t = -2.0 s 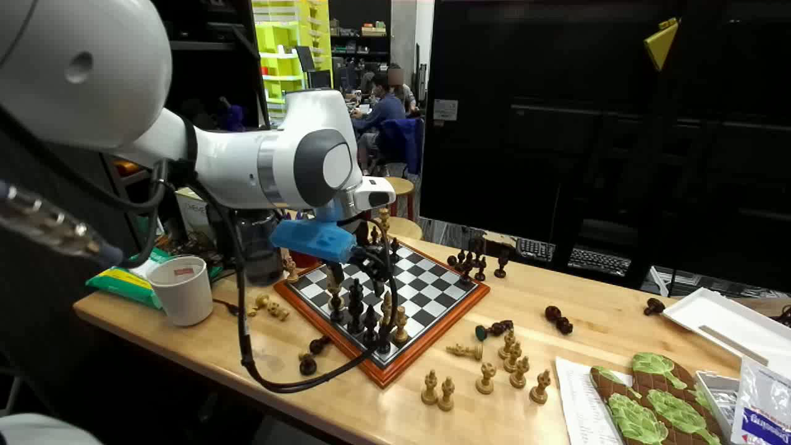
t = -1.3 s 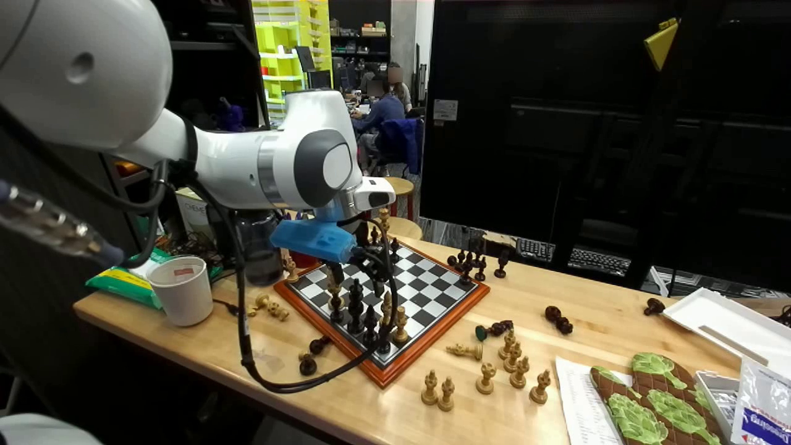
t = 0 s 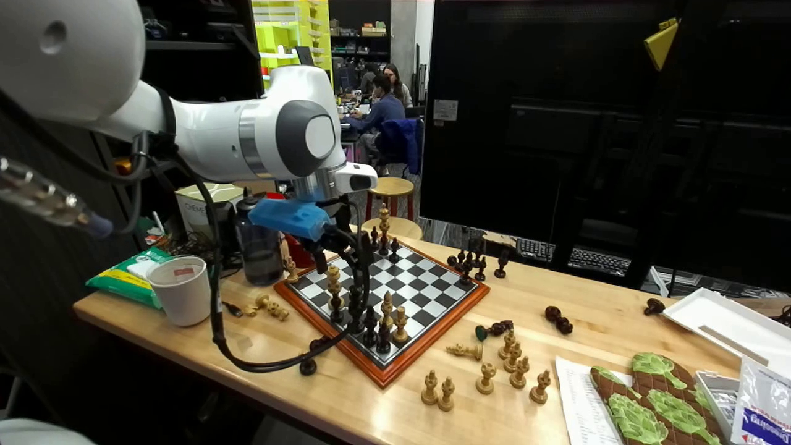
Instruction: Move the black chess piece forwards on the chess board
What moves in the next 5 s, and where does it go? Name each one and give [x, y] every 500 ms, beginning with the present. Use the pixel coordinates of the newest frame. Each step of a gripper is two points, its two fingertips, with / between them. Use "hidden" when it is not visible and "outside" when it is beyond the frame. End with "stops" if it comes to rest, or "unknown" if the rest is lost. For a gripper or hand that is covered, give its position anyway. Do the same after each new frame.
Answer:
gripper: [361, 286]/[326, 274] [360, 286]/[326, 274] [360, 286]/[326, 274] [361, 286]/[326, 274] [346, 288]/[316, 273] [333, 288]/[313, 267] [324, 299]/[315, 274] [322, 301]/[314, 275] [322, 304]/[320, 275] [334, 301]/[338, 270] [343, 304]/[351, 273]

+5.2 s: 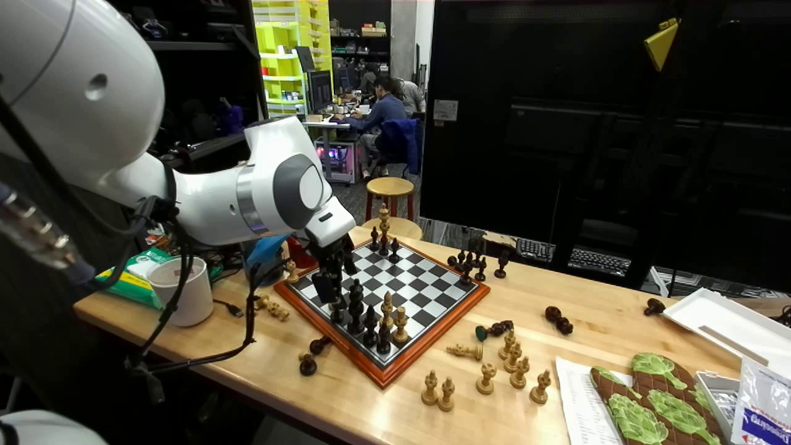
black chess pawn: [336, 309] [336, 309] [336, 309] [336, 309] [336, 309] [336, 309] [336, 309] [337, 309] [340, 307] [345, 302] [349, 297]
gripper: [344, 307]/[353, 275] [344, 313]/[356, 281] [341, 313]/[354, 282] [343, 314]/[356, 283] [333, 312]/[350, 282] [330, 312]/[349, 282] [331, 313]/[351, 284] [336, 312]/[353, 287] [343, 308]/[349, 300] [347, 305]/[351, 297] [350, 295]/[354, 287]

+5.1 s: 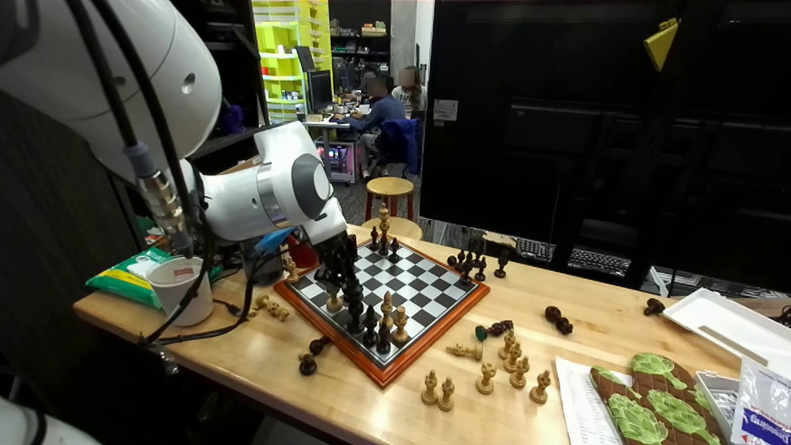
black chess pawn: [350, 297] [344, 271] [340, 244] [337, 227] [340, 228] [341, 231] [343, 233] [353, 228] [367, 217] [375, 214] [377, 214]
gripper: [350, 293]/[355, 285] [347, 274]/[351, 267] [343, 248]/[347, 241] [340, 228]/[342, 222] [344, 229]/[343, 224] [345, 232]/[340, 227] [347, 236]/[340, 232] [357, 230]/[350, 225] [373, 217]/[366, 214] [382, 214]/[375, 210] [382, 215]/[375, 211]

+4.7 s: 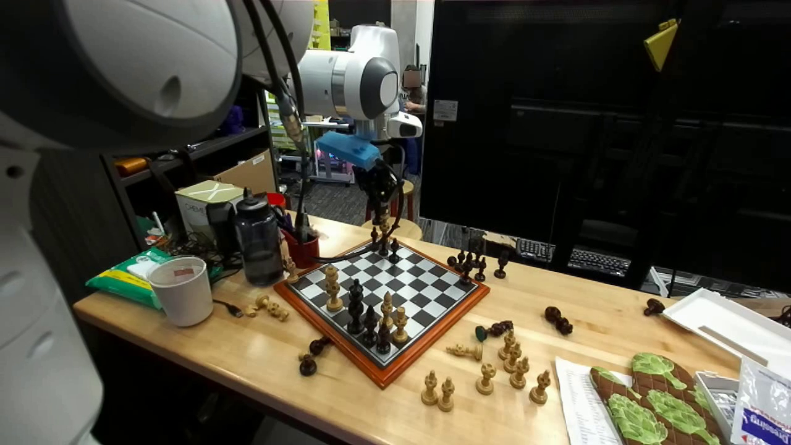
black chess pawn: [377, 214] [377, 214] [377, 214] [383, 216] [396, 219] [406, 224] [413, 230] [415, 238] [413, 245] [411, 250] [413, 255]
gripper: [382, 215]/[375, 211] [382, 215]/[375, 211] [382, 215]/[375, 211] [385, 218]/[378, 214] [400, 221]/[393, 217] [409, 224]/[402, 221] [418, 230]/[410, 227] [418, 239]/[410, 236] [416, 248]/[408, 244] [413, 252]/[406, 248] [416, 256]/[408, 252]

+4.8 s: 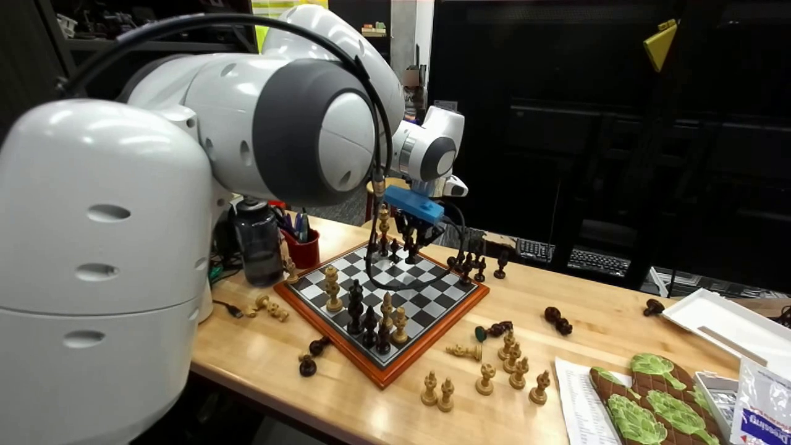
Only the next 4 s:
gripper: [414, 254]/[407, 250] [418, 258]/[410, 254] [420, 261]/[412, 257] [421, 260]/[413, 256] [426, 261]/[409, 252] [432, 256]/[404, 242] [437, 235]/[408, 223] [427, 217]/[398, 206] [402, 212]/[373, 200]

